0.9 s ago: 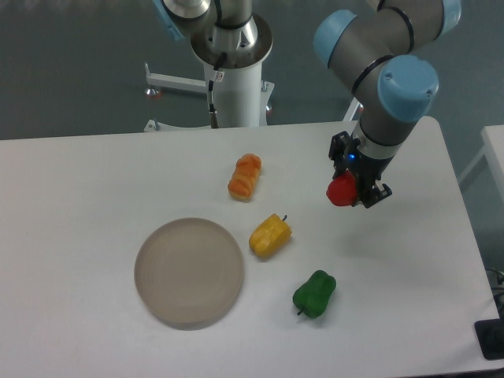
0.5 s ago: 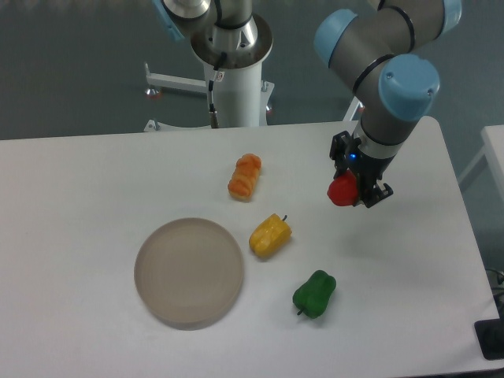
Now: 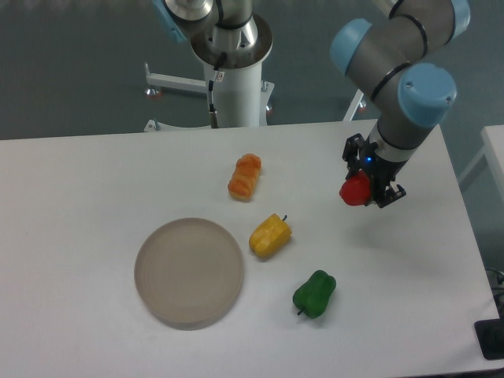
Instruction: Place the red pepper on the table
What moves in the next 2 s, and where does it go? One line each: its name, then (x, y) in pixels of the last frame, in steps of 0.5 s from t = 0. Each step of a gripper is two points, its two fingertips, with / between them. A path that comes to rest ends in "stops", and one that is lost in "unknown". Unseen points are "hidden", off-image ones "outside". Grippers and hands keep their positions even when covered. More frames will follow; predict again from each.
red pepper: (356, 190) (355, 188) (354, 184) (353, 179) (352, 175)
gripper: (361, 193)/(359, 191) (359, 192)/(357, 189) (355, 184)/(350, 174) (368, 190)/(351, 157) (364, 202)/(339, 167)

